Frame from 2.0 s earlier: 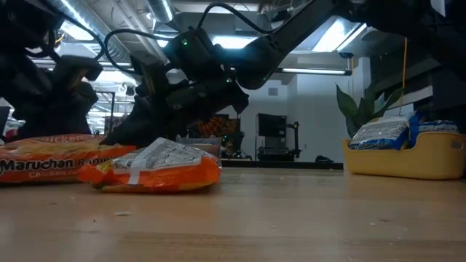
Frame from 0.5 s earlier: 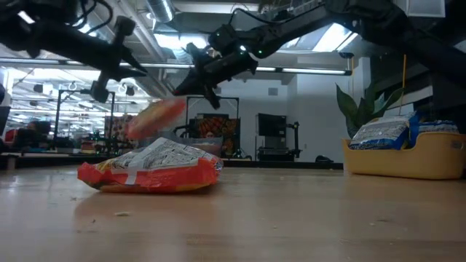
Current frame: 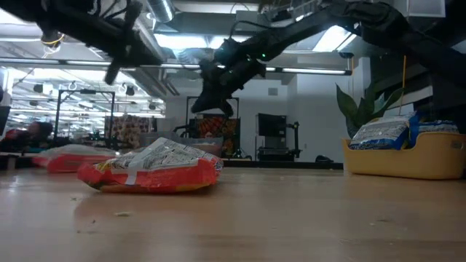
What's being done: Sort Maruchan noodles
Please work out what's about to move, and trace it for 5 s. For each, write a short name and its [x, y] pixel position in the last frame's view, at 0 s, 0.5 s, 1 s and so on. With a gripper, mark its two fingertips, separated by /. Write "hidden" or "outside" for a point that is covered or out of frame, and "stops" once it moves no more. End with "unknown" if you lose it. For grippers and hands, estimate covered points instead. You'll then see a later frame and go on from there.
orange Maruchan ramen packet: [75, 159] [75, 159] [88, 159] [116, 160] [124, 160] [132, 160] [142, 160] [144, 160] [144, 160] [144, 160] [160, 158]
robot's left gripper: [162, 63]/[162, 62] [87, 119]/[87, 119] [73, 159]/[73, 159] [144, 125]/[144, 125] [109, 146]/[109, 146] [118, 166]/[118, 166] [129, 179]/[129, 179] [130, 180]/[130, 180] [131, 180]/[131, 180] [133, 178]/[133, 178] [144, 177]/[144, 177]
robot's right gripper: [190, 109]/[190, 109] [166, 99]/[166, 99] [197, 48]/[197, 48] [214, 38]/[214, 38] [213, 38]/[213, 38] [214, 40]/[214, 40] [212, 101]/[220, 111] [193, 128]/[213, 152] [174, 143]/[195, 171] [165, 137]/[184, 167] [166, 142]/[187, 169]

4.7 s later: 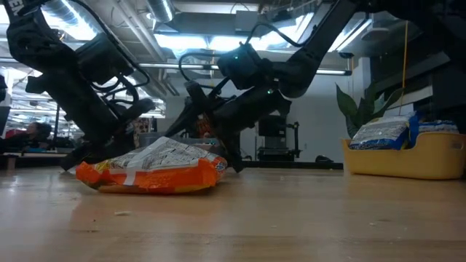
orange Maruchan ramen packet: [144, 160] [171, 157] [193, 153] [195, 143] [192, 130] [188, 116] [185, 109] [188, 125] [189, 127] [195, 134] [192, 136]
robot's left gripper: [137, 175]/[137, 175] [149, 177]/[149, 177] [160, 170]/[160, 170] [168, 145]/[168, 145] [161, 106]/[161, 106] [148, 81]/[148, 81] stops
robot's right gripper: [164, 139]/[184, 167] [168, 142]/[188, 168] [176, 156]/[187, 170] [175, 147]/[182, 158] [163, 98]/[167, 108] [181, 81]/[184, 89] [187, 100]/[191, 105] [187, 116]/[193, 123] [182, 117]/[193, 125] [194, 105]/[206, 111] [203, 127]/[211, 129]

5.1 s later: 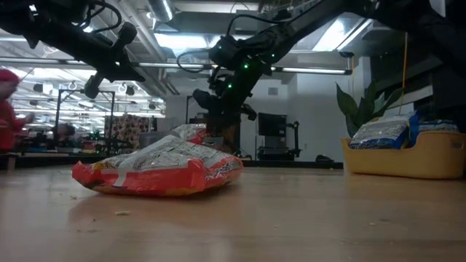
orange Maruchan ramen packet: [191, 136] [191, 139] [191, 140] [195, 142] [198, 142] [198, 140] [199, 137] [202, 141] [204, 144] stops
translucent gray plastic bin: [181, 148] [181, 148] [181, 148] [182, 148] [183, 146] [184, 143] [185, 140] [188, 144] [189, 148] [191, 148] [193, 148]
robot's left gripper: [145, 80]/[145, 80] [146, 80]/[146, 80] [146, 81]/[146, 81] [145, 84]/[145, 84] [143, 88]/[143, 88] [142, 90]/[142, 90] [140, 93]/[140, 93] stops
robot's right gripper: [206, 131]/[213, 133] [183, 132]/[189, 134] [190, 100]/[195, 101] [202, 133]/[207, 134] [202, 116]/[206, 118] [166, 128]/[171, 129] [169, 131]/[174, 131] [151, 99]/[153, 102] [165, 125]/[165, 125] [183, 142]/[183, 142] [191, 128]/[191, 128]

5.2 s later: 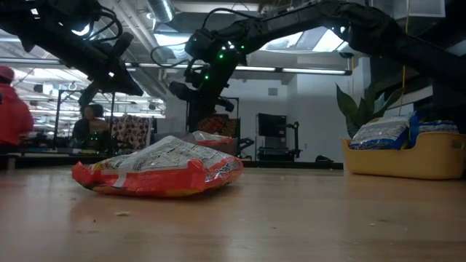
orange Maruchan ramen packet: [158, 170] [158, 170] [158, 170] [158, 170] [158, 170] [158, 170] [174, 170] [190, 170] [200, 170] stops
orange Maruchan ramen packet: hidden hidden hidden hidden hidden [13, 167] [49, 166] [85, 166] [117, 165] [158, 165] hidden
robot's left gripper: [143, 94]/[143, 94] [87, 86]/[87, 86] outside outside outside outside [130, 163]/[130, 163] [151, 122]/[151, 122] [51, 140]/[51, 140] [124, 177]/[124, 177] [169, 130]/[169, 130]
robot's right gripper: [190, 125]/[191, 125] [184, 92]/[188, 97] [212, 71]/[214, 79] [214, 75]/[215, 83] [215, 76]/[215, 83] [223, 76]/[224, 84] [234, 46]/[235, 55] [249, 27]/[250, 36] [242, 31]/[243, 39] [219, 81]/[223, 88] [210, 124]/[215, 133]

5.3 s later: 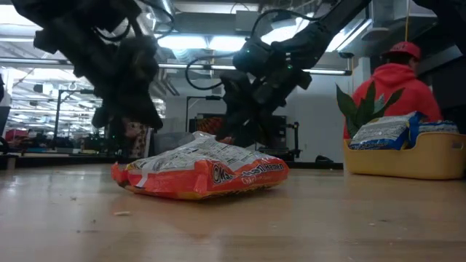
orange Maruchan ramen packet: hidden hidden hidden hidden [204, 154] [199, 119] [194, 112] [189, 113] [184, 115] [181, 121] [179, 125]
robot's left gripper: [162, 124]/[162, 124] [165, 161]/[165, 161] [174, 181]/[174, 181] [177, 180]/[177, 180] [175, 160]/[175, 160] [158, 113]/[158, 113] [150, 100]/[150, 100] [145, 105]/[145, 105] stops
robot's right gripper: [217, 141]/[225, 152] [219, 146]/[236, 163] [219, 160]/[237, 177] [215, 160]/[225, 171] [219, 158]/[219, 158] [208, 103]/[208, 103] [199, 70]/[199, 70] [189, 93]/[189, 93] [184, 99]/[184, 99] [180, 100]/[180, 100] [180, 103]/[180, 103]

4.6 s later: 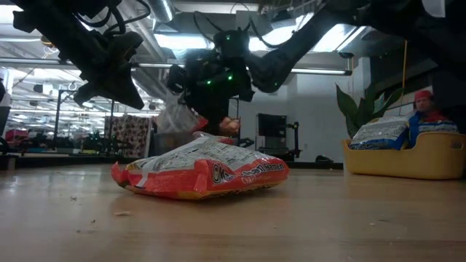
orange Maruchan ramen packet: [200, 170] [200, 170] [200, 170] [200, 170] [200, 170] [200, 170] [200, 170] [200, 170] [200, 170] [206, 170] [216, 170]
orange Maruchan ramen packet: [181, 122] [179, 125] [173, 130] [172, 133] stops
robot's left gripper: [144, 106]/[144, 106] [144, 106]/[144, 106] [144, 106]/[144, 106] [144, 106]/[144, 106] [144, 106]/[144, 106] [145, 99]/[145, 99] [166, 55]/[166, 55] outside [133, 65]/[133, 65] [151, 163]/[151, 163] [152, 202]/[152, 202]
robot's right gripper: [179, 101]/[179, 101] [180, 102]/[180, 102] [174, 111]/[174, 111] [158, 122]/[168, 127] [166, 106]/[178, 111] [231, 107]/[238, 115] [307, 129]/[306, 142] [327, 34]/[329, 50] [291, 86]/[298, 109] [262, 121]/[271, 141] [256, 141]/[272, 169]

